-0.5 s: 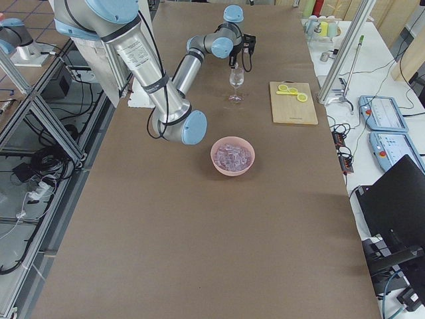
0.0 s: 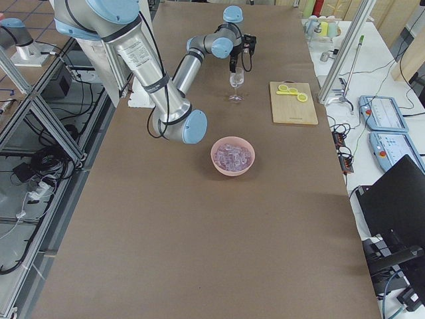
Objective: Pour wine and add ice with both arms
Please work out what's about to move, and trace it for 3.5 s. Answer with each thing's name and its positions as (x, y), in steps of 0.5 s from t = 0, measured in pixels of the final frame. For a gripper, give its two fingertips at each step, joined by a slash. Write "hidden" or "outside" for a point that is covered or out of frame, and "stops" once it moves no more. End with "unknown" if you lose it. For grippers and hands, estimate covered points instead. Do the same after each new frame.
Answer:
robot's right gripper: (236, 62)/(234, 73) (244, 75)/(242, 89) (257, 112)/(259, 128) (252, 157)/(259, 176) (236, 185)/(240, 207) (231, 208)/(232, 234) (226, 222)/(226, 249) (229, 223)/(231, 249)

